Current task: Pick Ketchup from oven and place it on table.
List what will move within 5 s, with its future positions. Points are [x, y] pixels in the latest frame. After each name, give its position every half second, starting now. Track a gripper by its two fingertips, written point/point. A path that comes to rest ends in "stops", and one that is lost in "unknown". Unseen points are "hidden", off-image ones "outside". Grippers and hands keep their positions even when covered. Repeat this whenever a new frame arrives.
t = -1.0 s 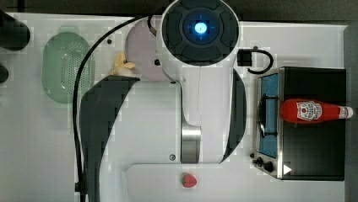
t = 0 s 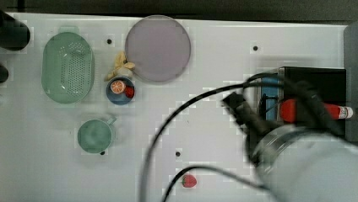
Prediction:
red ketchup bottle: [314, 112] [314, 112] [314, 112] [315, 112] [318, 111] [321, 111] [322, 107] [309, 101] hidden hidden hidden
gripper: [262, 143]/[237, 106] [307, 135]/[296, 101] [331, 140]/[326, 107] [315, 126]/[313, 98] [313, 128]/[313, 102] [315, 124]/[315, 103] [321, 119]/[319, 98] [299, 103]/[290, 77] [232, 89]/[214, 67] [192, 109]/[175, 96] [191, 125]/[178, 113]

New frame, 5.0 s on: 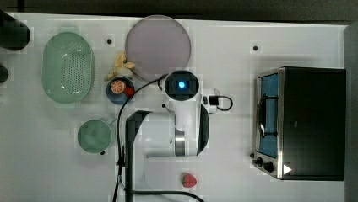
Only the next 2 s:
gripper: [191, 122]/[177, 111] [195, 123]/[178, 108] [201, 124]/[183, 107] [211, 99]/[188, 76] [229, 100]/[198, 67]

